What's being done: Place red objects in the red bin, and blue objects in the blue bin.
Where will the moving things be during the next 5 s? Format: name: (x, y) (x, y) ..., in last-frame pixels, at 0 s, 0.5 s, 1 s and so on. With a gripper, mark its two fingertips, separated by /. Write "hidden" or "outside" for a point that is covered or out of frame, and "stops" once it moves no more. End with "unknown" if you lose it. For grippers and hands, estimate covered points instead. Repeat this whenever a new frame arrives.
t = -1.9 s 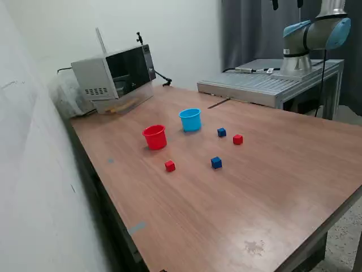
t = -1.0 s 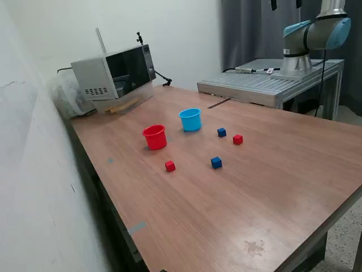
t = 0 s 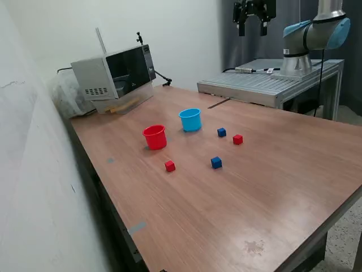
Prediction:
blue cube: (222, 133) (222, 133) (222, 133) (222, 133) (222, 133) (222, 133) (222, 133) (222, 133) (217, 127) (207, 104) (191, 100)
gripper: (243, 35)/(264, 34) (227, 77)/(242, 81) (219, 102)/(228, 110) (220, 113)/(228, 122) (221, 121)/(230, 130) (220, 123)/(230, 131) (219, 124)/(231, 132) (227, 133)/(227, 133) (222, 128)/(222, 128) (211, 106)/(211, 106) (195, 101)/(195, 101)

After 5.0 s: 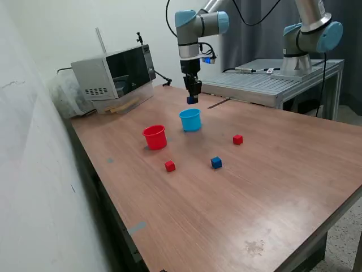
blue cube: (217, 163) (217, 163) (217, 163) (217, 163) (217, 163) (217, 163) (217, 163) (217, 163) (217, 163) (217, 163) (215, 152)
gripper: (195, 101)/(195, 101) (194, 102)/(194, 102) (192, 90)/(200, 95) (219, 53)/(234, 54) (234, 40)/(252, 39) (220, 75)/(237, 78) (219, 127)/(234, 137) (217, 145)/(233, 156) (215, 151)/(230, 163) (215, 157)/(221, 162) (219, 161)/(219, 161)

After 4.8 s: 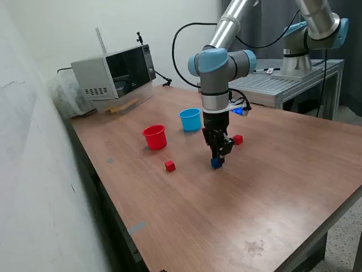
blue cube: (217, 163) (213, 135) (209, 108) hidden hidden hidden hidden hidden hidden hidden hidden
gripper: (219, 161)/(219, 161) (216, 154)/(216, 154) (214, 106)/(214, 106) (194, 96)/(194, 96) (189, 98)/(189, 98) (189, 99)/(189, 99) (191, 89)/(198, 94) (211, 64)/(227, 66) (237, 50)/(261, 50) (242, 87)/(266, 89) (233, 119)/(254, 124)

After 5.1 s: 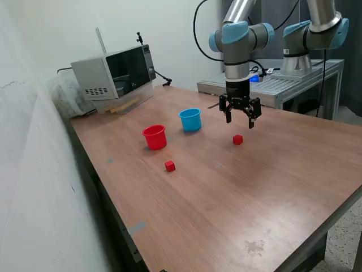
red cube: (238, 139) (238, 139) (237, 139) (234, 131) (226, 98) (182, 98) (153, 115) hidden hidden hidden hidden
gripper: (231, 122)/(252, 127) (229, 131)/(248, 136) (239, 140)/(239, 140) (236, 135)/(236, 135) (230, 96)/(230, 96) (182, 98)/(182, 98) (154, 116)/(154, 116) (154, 117)/(158, 121) (159, 95)/(170, 100) (181, 62)/(201, 63) (181, 85)/(201, 87)

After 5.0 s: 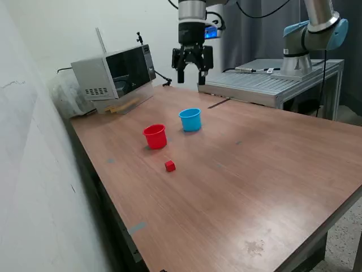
red cube: (170, 166) (170, 166) (170, 166) (170, 166) (170, 166) (170, 166) (169, 148) (163, 115) (157, 111) hidden hidden
gripper: (181, 85)/(201, 87) (169, 131)/(184, 138) (167, 144)/(180, 153) (167, 154)/(179, 163) (166, 158)/(178, 168) (172, 168)/(172, 168) (168, 153)/(168, 153) (167, 109)/(167, 109) (154, 106)/(154, 106) (158, 121)/(158, 121) (156, 122)/(156, 122)

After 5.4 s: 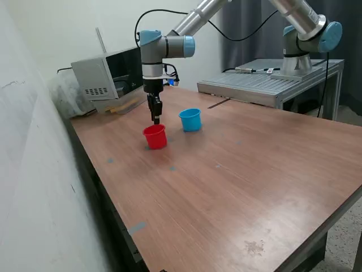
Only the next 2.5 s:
gripper: (156, 122)/(156, 122) (152, 112)/(158, 118) (170, 69)/(180, 72) (219, 11)/(237, 8) outside (280, 2)/outside

